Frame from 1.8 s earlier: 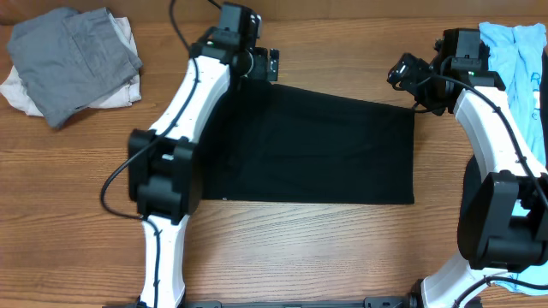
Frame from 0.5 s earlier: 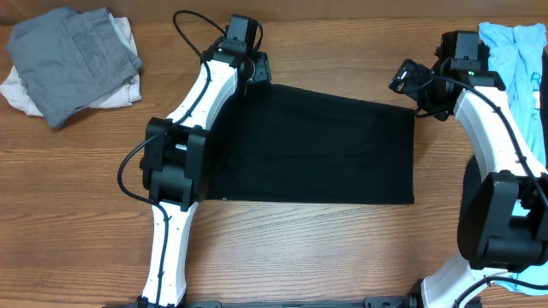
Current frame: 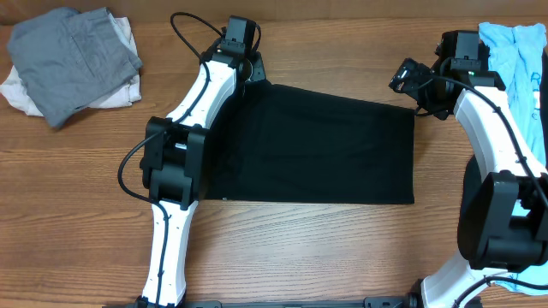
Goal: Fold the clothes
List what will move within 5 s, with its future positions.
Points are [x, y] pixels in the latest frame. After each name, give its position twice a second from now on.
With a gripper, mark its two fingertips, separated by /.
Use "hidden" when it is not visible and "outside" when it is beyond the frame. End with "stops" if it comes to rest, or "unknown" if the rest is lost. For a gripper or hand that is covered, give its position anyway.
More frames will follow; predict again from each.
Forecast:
black garment: [307, 145] [307, 145] [307, 145] [307, 145] [307, 145] [306, 146] [304, 147] [301, 154] [297, 156] [295, 161] [293, 166]
robot's left gripper: [247, 72]/[250, 71] [248, 73]/[248, 73] [246, 74]/[247, 74] [246, 75]/[247, 75] [246, 75]/[246, 75] [231, 70]/[232, 70] [214, 89]/[215, 89] [209, 110]/[210, 110] [204, 107]/[204, 107] [198, 134]/[198, 134] [195, 156]/[196, 156]
robot's right gripper: [393, 82]/[426, 102] [392, 95]/[425, 114] [386, 100]/[414, 118] [385, 107]/[408, 121] [400, 111]/[400, 111] [407, 116]/[407, 116] [421, 106]/[421, 106] [420, 121]/[420, 121] [419, 131]/[419, 132] [419, 136]/[419, 136] [429, 143]/[429, 143]

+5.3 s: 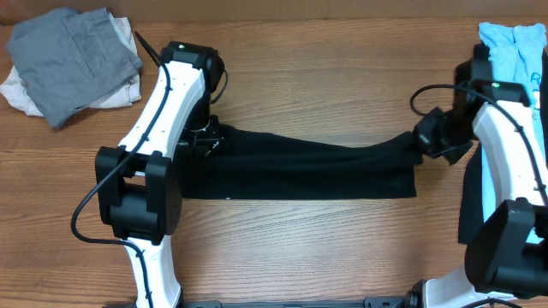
robot's left gripper: [190, 159]/[192, 159] [180, 171]/[187, 170] [172, 173]/[189, 172] [201, 147]/[223, 144] [210, 150]/[234, 148] [218, 156]/[229, 155] [198, 163]/[198, 163] [156, 167]/[188, 164] [185, 152]/[195, 151] [218, 162]/[218, 162] [197, 169]/[197, 169]
robot's right gripper: [420, 152]/[420, 152] [421, 158]/[421, 158] [409, 148]/[439, 174] [408, 144]/[439, 171] [408, 142]/[439, 170] [408, 142]/[439, 170] [405, 141]/[433, 166] [390, 141]/[418, 164] [391, 152]/[396, 155] [380, 182]/[383, 185] [397, 193]/[397, 193]

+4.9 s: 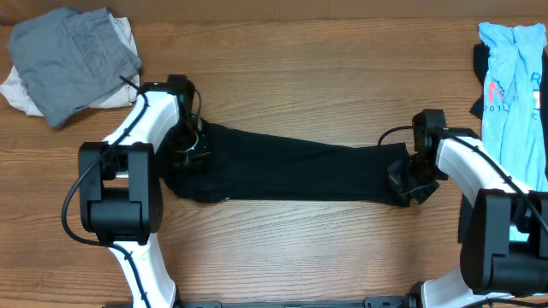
black garment: [282, 169] [274, 166] [273, 166] [273, 166] [273, 166] [272, 166] [271, 166] [272, 165] [273, 163] [271, 162] [267, 162]
robot's left gripper: [201, 169]/[201, 169] [179, 155]/[179, 155] [138, 143]/[181, 130] stops
robot's right gripper: [395, 193]/[395, 194] [416, 180]/[416, 180] [438, 146]/[471, 176] [418, 149]/[445, 174] [404, 164]/[428, 188] [381, 166]/[405, 187] [392, 179]/[392, 179] [414, 169]/[414, 169] [415, 162]/[415, 162] [378, 169]/[378, 169] [349, 172]/[350, 172]

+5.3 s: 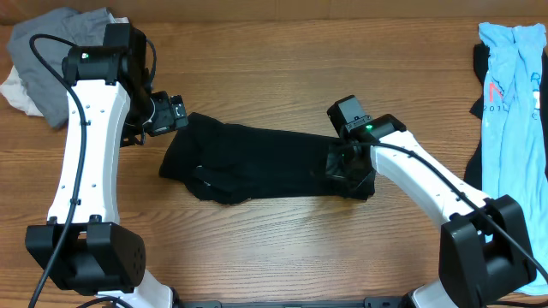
black garment: [265, 162] [264, 162] [264, 162] [265, 161] [265, 161] [265, 161] [264, 162] [264, 162] [263, 162] [260, 162] [291, 159]
robot's right gripper: [338, 175]/[339, 175] [330, 171]/[332, 171] [313, 171]/[337, 176] [329, 153]/[333, 154] [313, 159]/[314, 159] [323, 145]/[335, 149] [381, 133]/[417, 148] [355, 164]/[382, 177] [344, 165]/[367, 178] [346, 182]/[347, 182] [381, 174]/[382, 175]

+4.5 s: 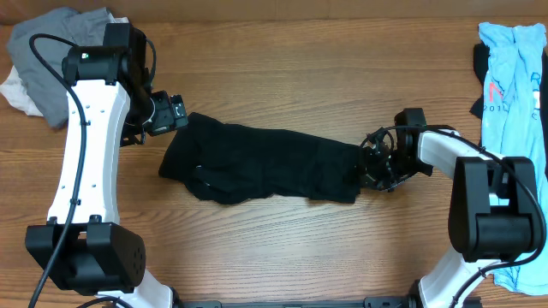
black garment: [259, 162] [293, 159] [290, 157] [285, 157] [281, 157] [277, 157] stops
robot's right gripper: [347, 182]/[347, 182] [383, 173]/[385, 174] [375, 160]/[377, 160] [378, 153]/[379, 154] [358, 145]/[360, 146] [332, 148]/[334, 148] [302, 154]/[326, 156] [326, 108]/[326, 108] [302, 127]/[302, 127] [303, 140]/[303, 140] [312, 131]/[312, 132]

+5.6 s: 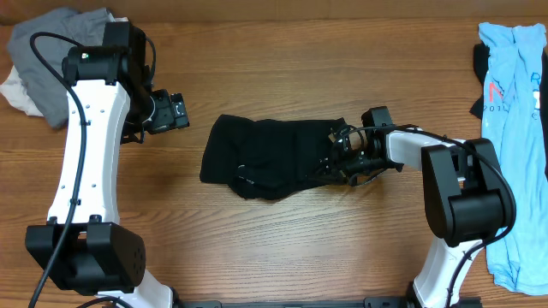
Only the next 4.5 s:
black garment: [276, 157] [277, 157] [277, 157] [277, 157] [279, 157] [283, 157] [286, 157] stops
robot's left gripper: [135, 140]/[180, 126] [142, 131]/[186, 118] [170, 139]/[206, 131] [189, 145]/[217, 136] [203, 148]/[228, 137] [227, 149]/[252, 142] [227, 150]/[254, 147] [227, 151]/[254, 155] [226, 152]/[252, 160] [238, 155]/[242, 155]
robot's right gripper: [308, 176]/[309, 177] [314, 137]/[330, 146] [322, 127]/[353, 140] stops

